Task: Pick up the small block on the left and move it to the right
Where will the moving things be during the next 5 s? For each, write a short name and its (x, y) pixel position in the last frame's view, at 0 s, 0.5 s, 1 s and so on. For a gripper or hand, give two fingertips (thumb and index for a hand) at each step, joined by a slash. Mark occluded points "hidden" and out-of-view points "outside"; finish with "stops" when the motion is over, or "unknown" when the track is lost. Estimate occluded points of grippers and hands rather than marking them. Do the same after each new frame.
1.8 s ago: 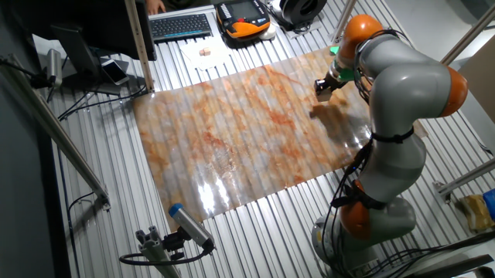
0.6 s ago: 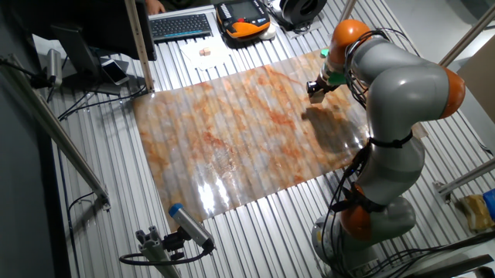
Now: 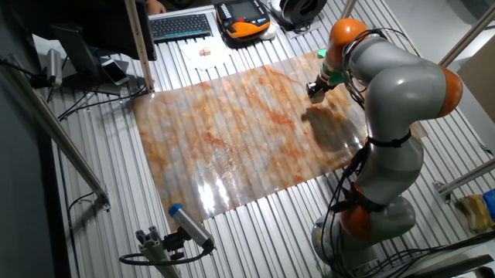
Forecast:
small wooden block: (316, 96) (316, 96) (316, 96) (316, 97) (316, 96) (316, 96) (316, 96) (313, 93) (308, 90) (299, 88) (288, 89)
gripper: (309, 95)/(320, 93) (309, 96)/(319, 93) (309, 96)/(319, 93) (309, 96)/(319, 93) (310, 96)/(318, 93) (309, 96)/(318, 93) (309, 96)/(318, 93) (308, 94)/(317, 91) (302, 90)/(312, 88) (293, 87)/(303, 85) (282, 88)/(293, 86)

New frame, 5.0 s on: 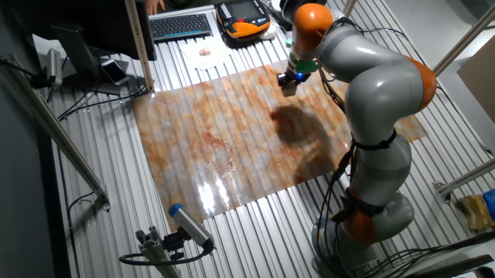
small wooden block: (288, 89) (278, 90) (266, 93) (259, 94) (252, 95) (251, 97) stops
gripper: (282, 88)/(293, 86) (272, 89)/(283, 88) (261, 91)/(272, 90) (253, 93)/(263, 90) (247, 93)/(257, 91) (246, 95)/(257, 93) stops

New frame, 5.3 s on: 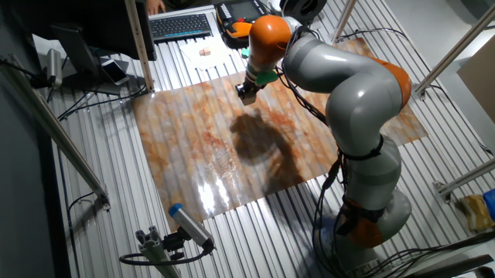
small wooden block: (247, 97) (237, 91) (226, 90) (214, 91) (213, 92) stops
gripper: (242, 97)/(252, 93) (233, 90)/(244, 88) (220, 88)/(231, 86) (207, 90)/(219, 88) stops

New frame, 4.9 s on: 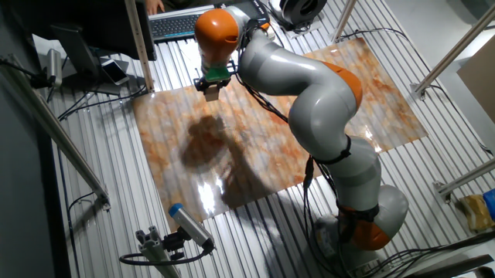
small wooden block: (211, 93) (211, 99) (212, 104) (212, 111) (210, 119) (207, 123) (204, 126) (201, 129) (200, 131) stops
gripper: (205, 91)/(217, 89) (206, 95)/(218, 93) (206, 102)/(218, 100) (207, 110)/(219, 108) (204, 117)/(216, 115) (202, 121)/(213, 119) (199, 124)/(210, 122) (195, 127)/(207, 126) (195, 129)/(206, 127) (195, 131)/(206, 129) (195, 133)/(206, 131)

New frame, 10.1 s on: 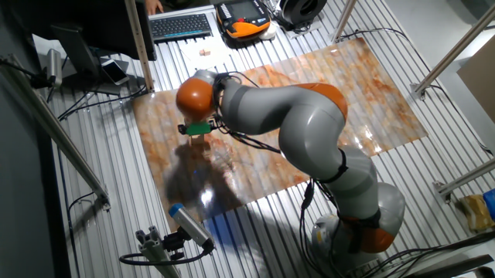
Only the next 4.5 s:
human hand: (162, 12)/(154, 14) (162, 12)/(154, 14) (162, 12)/(154, 14) (162, 12)/(154, 14) (162, 12)/(154, 14) (162, 12)/(154, 14) (164, 7)/(158, 12) (166, 3)/(163, 8) (175, 4)/(173, 10) (186, 6)/(184, 15)
gripper: (189, 132)/(203, 130) (194, 129)/(200, 128) (202, 123)/(202, 123) (211, 114)/(211, 114) (224, 104)/(224, 104) (231, 104)/(231, 104) (233, 104)/(233, 104) (238, 105)/(238, 105) stops

